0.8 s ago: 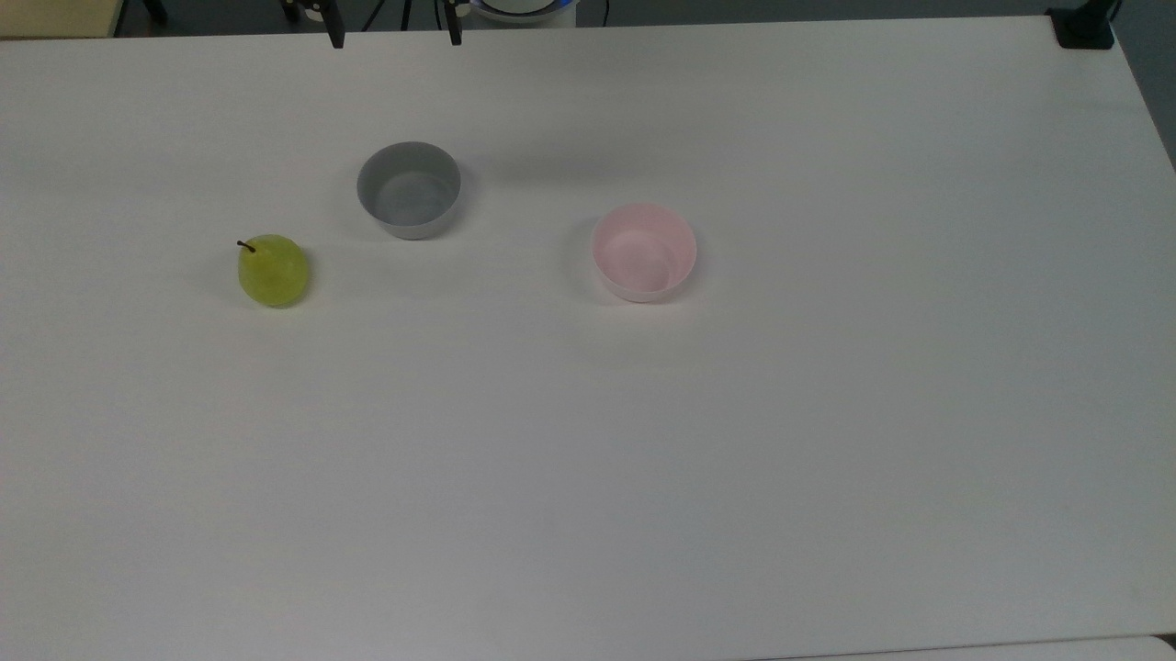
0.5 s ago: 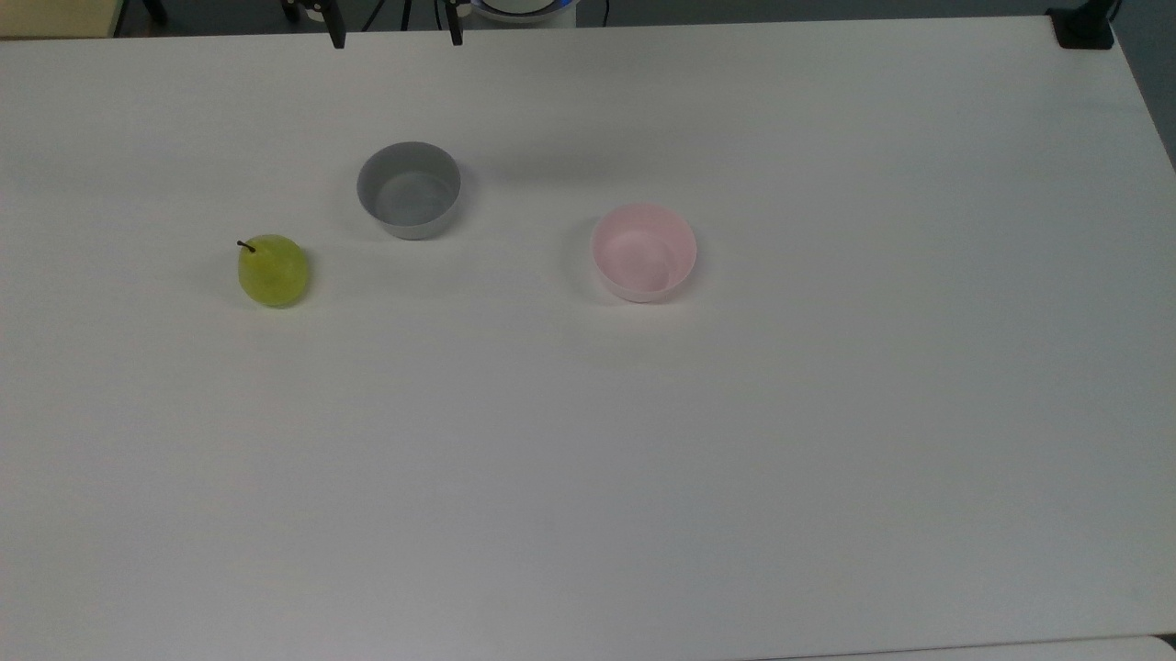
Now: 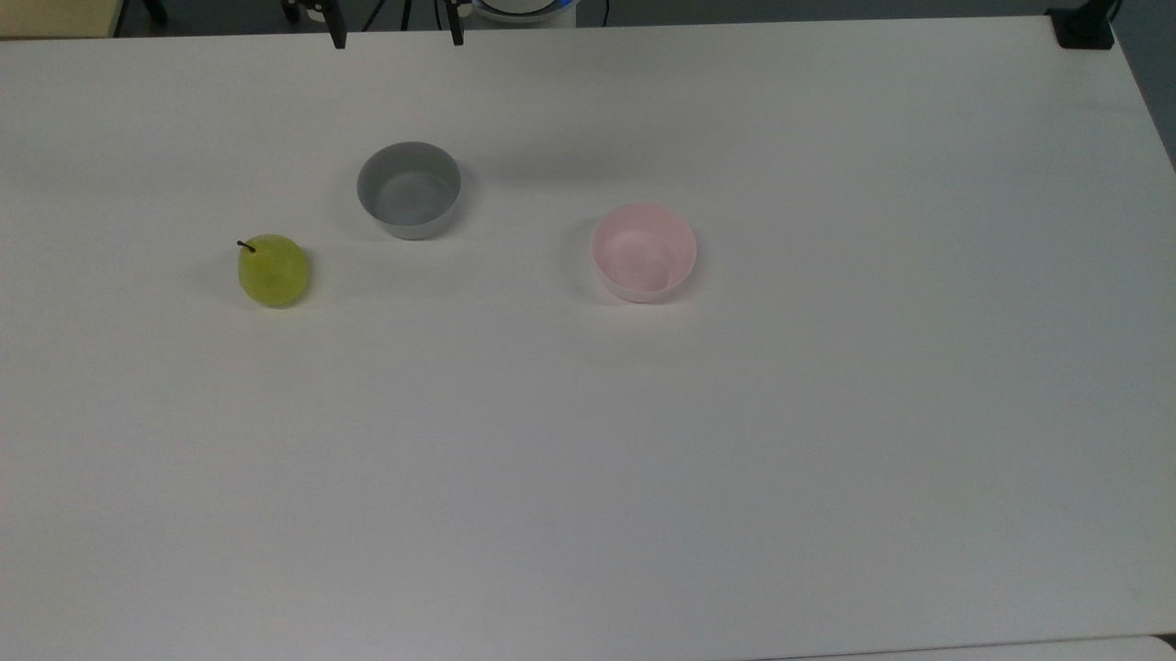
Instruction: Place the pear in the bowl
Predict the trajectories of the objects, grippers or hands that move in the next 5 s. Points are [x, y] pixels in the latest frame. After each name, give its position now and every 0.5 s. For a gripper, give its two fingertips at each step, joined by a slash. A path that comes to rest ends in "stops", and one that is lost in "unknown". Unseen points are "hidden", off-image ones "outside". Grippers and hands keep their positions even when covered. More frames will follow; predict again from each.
green pear: [274, 270] [274, 270] [274, 270] [274, 270] [274, 270] [274, 270] [274, 270] [272, 269] [267, 211] [301, 133] [364, 90]
black robot gripper: [340, 46]/[459, 44] [320, 55]/[438, 35] [240, 69]/[354, 51] [220, 169]/[323, 157] [222, 214]/[319, 205] [219, 248]/[312, 241] [221, 268]/[308, 263] [235, 270]/[298, 266] [229, 213]/[297, 208] [258, 136]/[333, 129] [320, 93]/[399, 85]

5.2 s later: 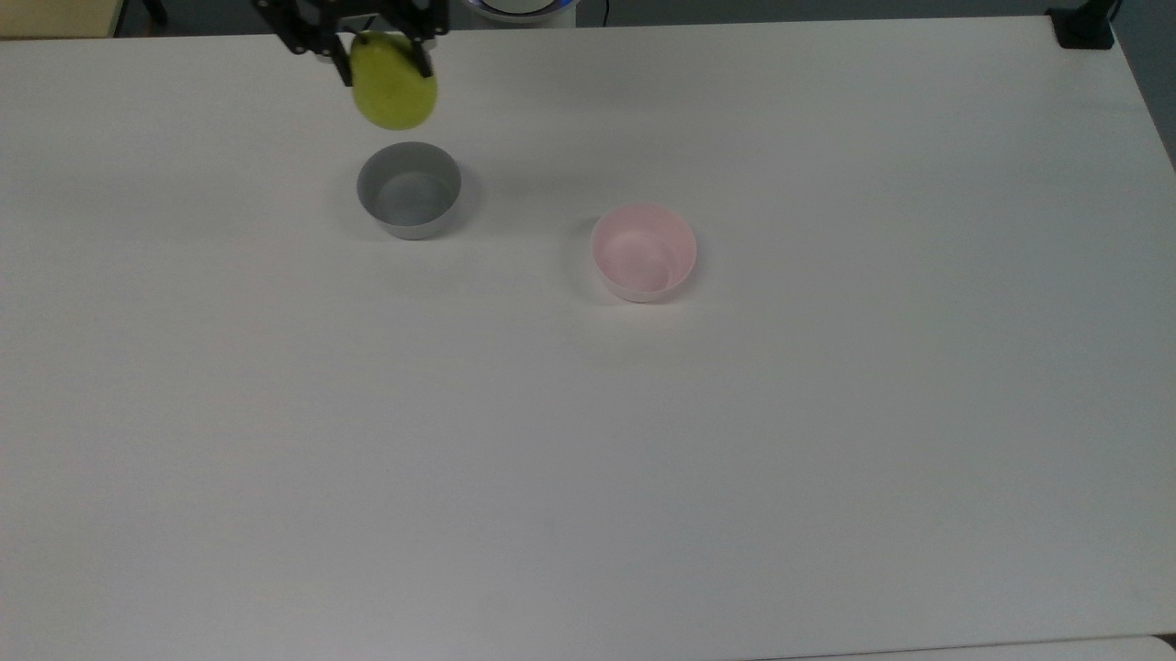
green pear: [391, 81] [514, 129] [595, 171] [641, 217] [647, 249] [644, 258] stops
black robot gripper: [347, 84]/[428, 75] [474, 137]/[549, 124] [561, 179]/[629, 163] [610, 222]/[672, 208] [619, 252]/[677, 241] [616, 266]/[675, 255] [604, 255]/[682, 242] [543, 190]/[638, 184] [438, 96]/[546, 104] [350, 38]/[465, 48] [316, 40]/[434, 37]

